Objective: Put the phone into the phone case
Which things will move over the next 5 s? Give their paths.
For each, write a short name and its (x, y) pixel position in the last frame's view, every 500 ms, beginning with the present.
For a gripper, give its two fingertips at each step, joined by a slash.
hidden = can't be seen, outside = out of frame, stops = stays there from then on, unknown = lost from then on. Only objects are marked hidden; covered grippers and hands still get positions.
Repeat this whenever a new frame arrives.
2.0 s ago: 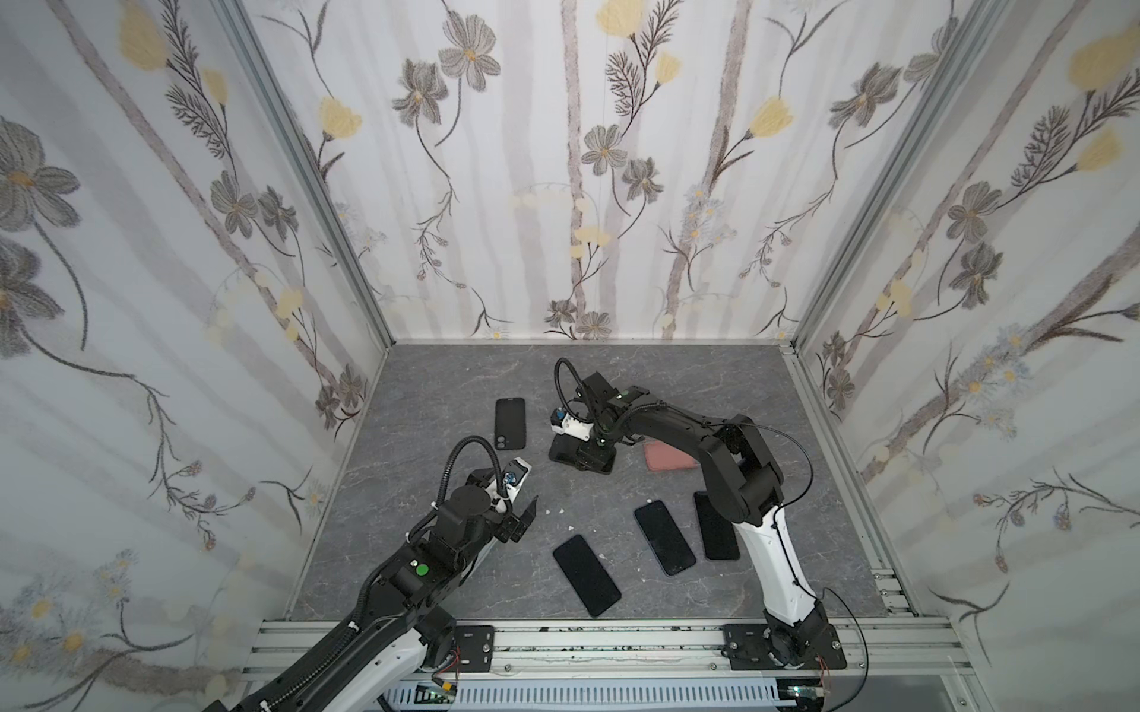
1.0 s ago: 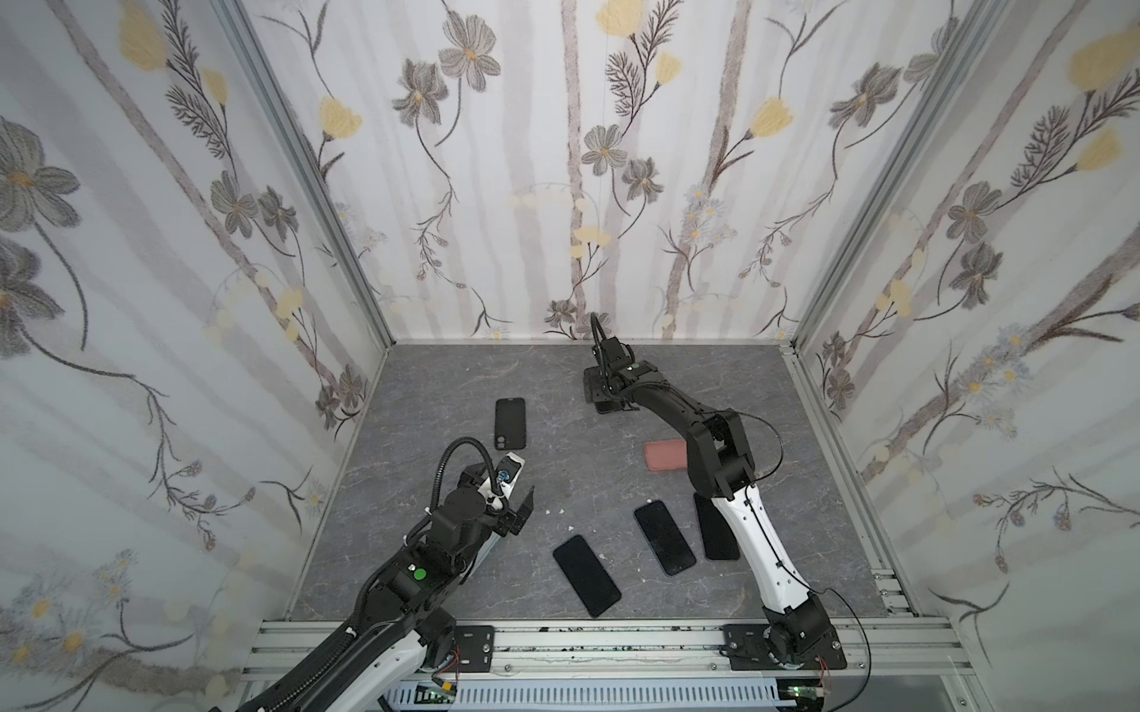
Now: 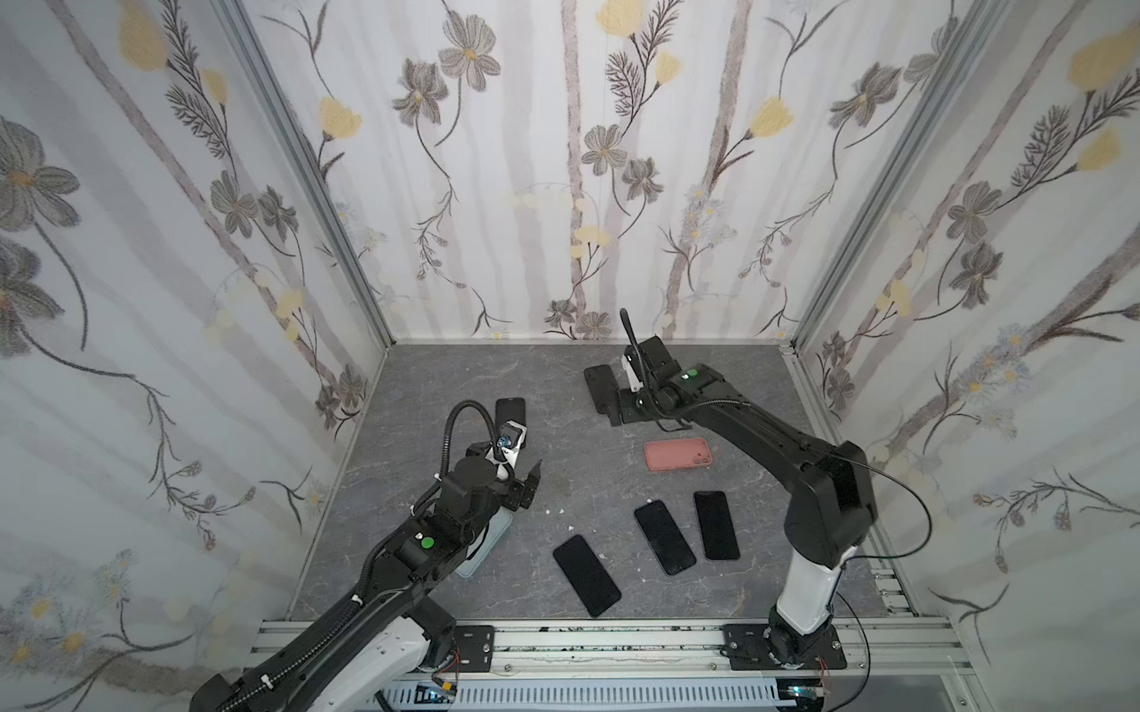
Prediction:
blue-edged black phone: (664, 536) (664, 536) (664, 536) (664, 536) (664, 536) (663, 534) (655, 527) (636, 502) (620, 501) (604, 500) (585, 481)
left gripper: (540, 463)/(511, 454) (551, 468)/(535, 451) (562, 473)/(558, 447) (563, 478)/(561, 451) (561, 482)/(559, 456) (565, 481)/(563, 454) (584, 473)/(581, 447) (607, 473)/(600, 449) (603, 480)/(597, 456) (598, 486)/(593, 463) (581, 470)/(574, 448)
right gripper: (613, 422)/(631, 411) (632, 478)/(652, 465) (652, 535)/(674, 518) (650, 549)/(677, 529) (648, 550)/(677, 530) (648, 549)/(676, 529) (647, 541)/(672, 522) (629, 529)/(654, 507) (615, 526)/(639, 506) (600, 523)/(625, 504) (581, 503)/(603, 487)

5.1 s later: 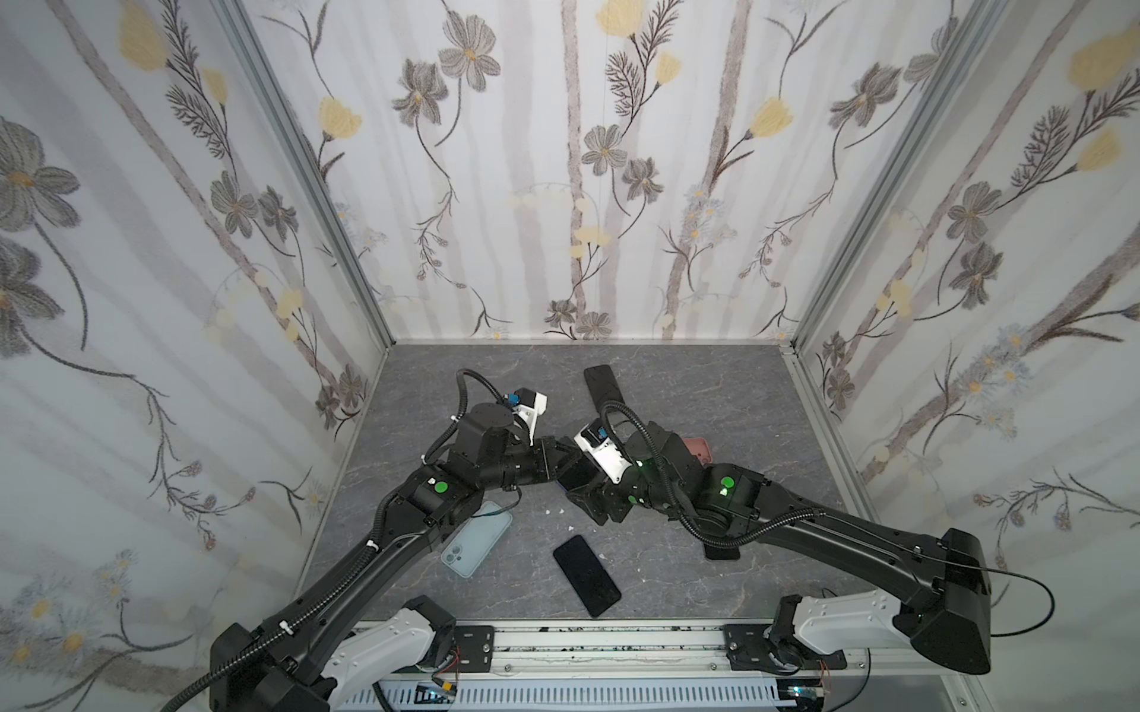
blue-edged black phone: (581, 477) (569, 463) (554, 454) (543, 434) (547, 408) (549, 402) (541, 412) (537, 425) (549, 415) (576, 394) (589, 401)
left gripper: (577, 466)/(570, 445) (562, 454)/(557, 437) (547, 444)/(541, 431) (536, 424)/(528, 415) (534, 399)/(525, 393) (531, 388)/(522, 384) (525, 397)/(516, 392) (518, 412)/(510, 407) (493, 421)/(486, 417) (481, 454)/(470, 447) (516, 517)/(504, 501)
right gripper: (577, 498)/(598, 484) (581, 484)/(592, 469) (590, 470)/(585, 452) (615, 446)/(601, 423) (630, 414)/(626, 392) (596, 401)/(601, 382) (565, 409)/(572, 395) (552, 419)/(559, 409) (562, 411)/(568, 402) (586, 393)/(591, 385) (598, 399)/(603, 392)

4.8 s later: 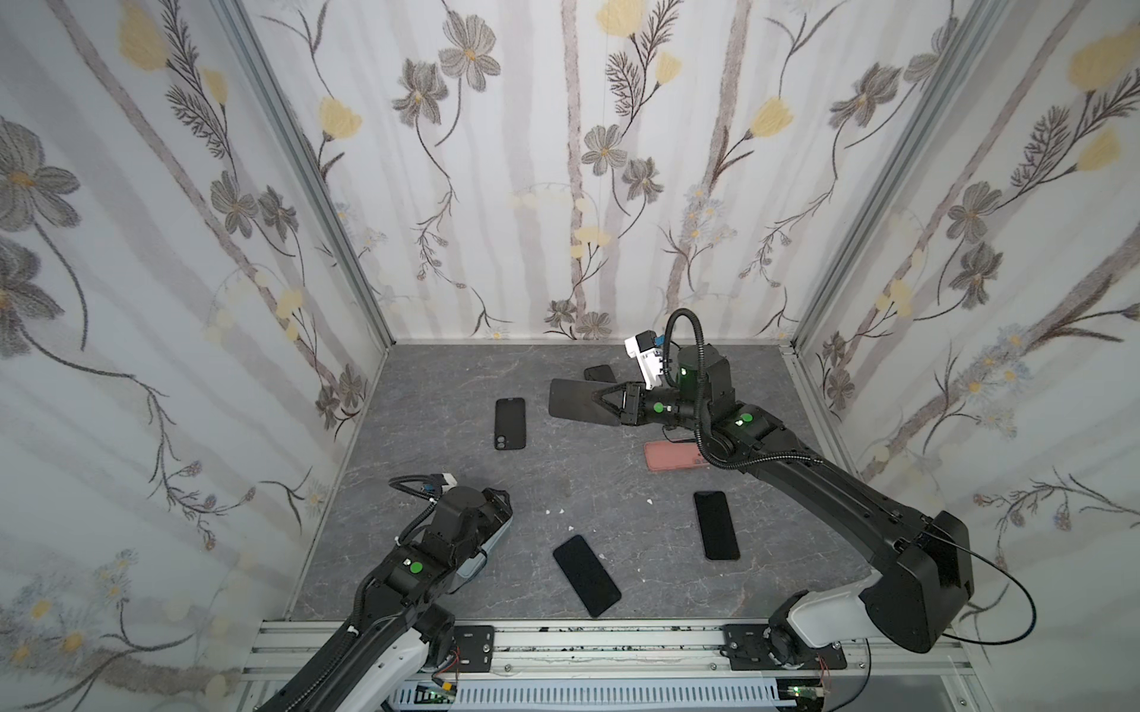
blue-edged black phone: (588, 401) (589, 403) (586, 405) (575, 412) (555, 436) (535, 474) (546, 486) (582, 479) (574, 477) (550, 496) (544, 504)
light blue phone case: (476, 539) hidden hidden hidden (509, 513) (510, 512) (518, 510) (531, 509) (534, 509) (537, 511) (542, 516)
left gripper: (511, 506)/(495, 490) (525, 519)/(515, 502) (559, 514)/(552, 495) (577, 517)/(572, 500) (529, 518)/(522, 503) (500, 524)/(492, 509) (497, 525)/(490, 510) (508, 516)/(499, 502) (512, 519)/(503, 503) stops
right gripper: (597, 399)/(602, 392) (598, 402)/(604, 394) (596, 404)/(601, 397) (583, 410)/(588, 402) (564, 432)/(565, 422) (545, 466)/(543, 456) (555, 478)/(552, 468) (590, 475)/(586, 465) (582, 472)/(579, 462) (562, 487)/(557, 477) (558, 495)/(553, 485)

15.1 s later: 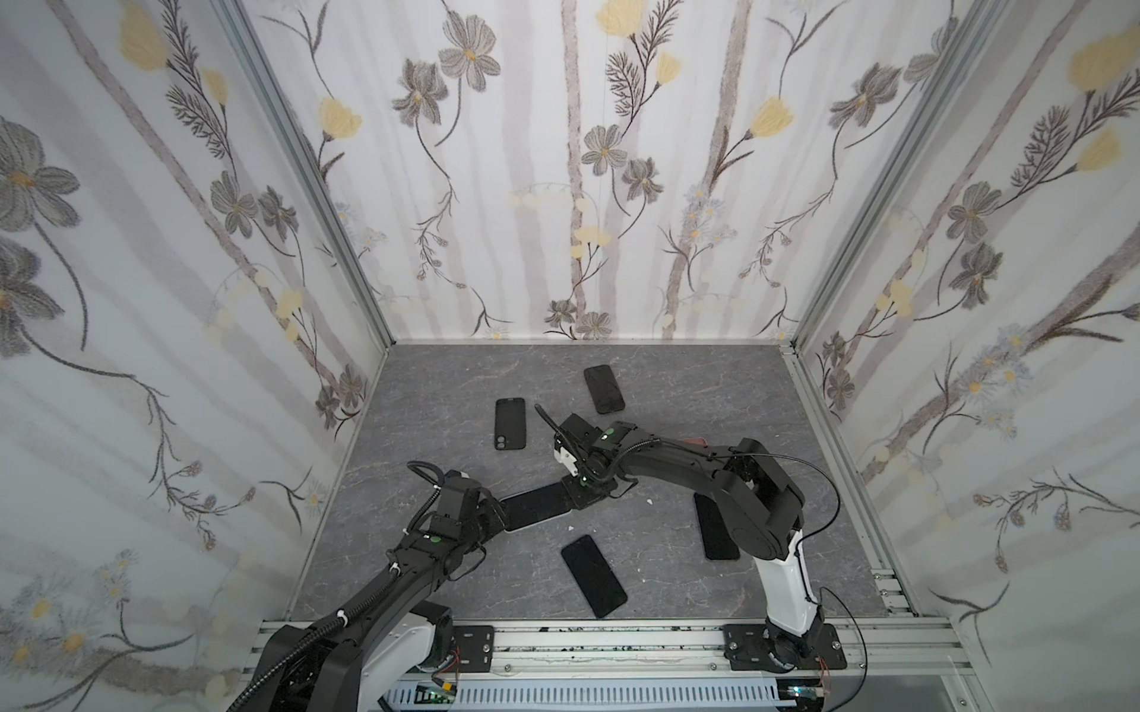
left gripper: (506, 523)/(497, 506) (505, 520)/(497, 502) (504, 522)/(497, 504) (504, 522)/(497, 504) (505, 520)/(498, 503) (506, 520)/(499, 502) (506, 520)/(499, 502) (506, 520)/(499, 502) (506, 521)/(498, 503) (504, 514)/(496, 495) (499, 495)/(494, 473)
right gripper: (575, 507)/(566, 495) (565, 487)/(558, 478) (565, 485)/(557, 476) (565, 490)/(556, 477) (567, 491)/(559, 478) (568, 492)/(559, 479) (568, 492)/(559, 480) (568, 493)/(559, 480) (566, 494)/(558, 481) (564, 499)/(557, 485) (564, 508)/(559, 491)

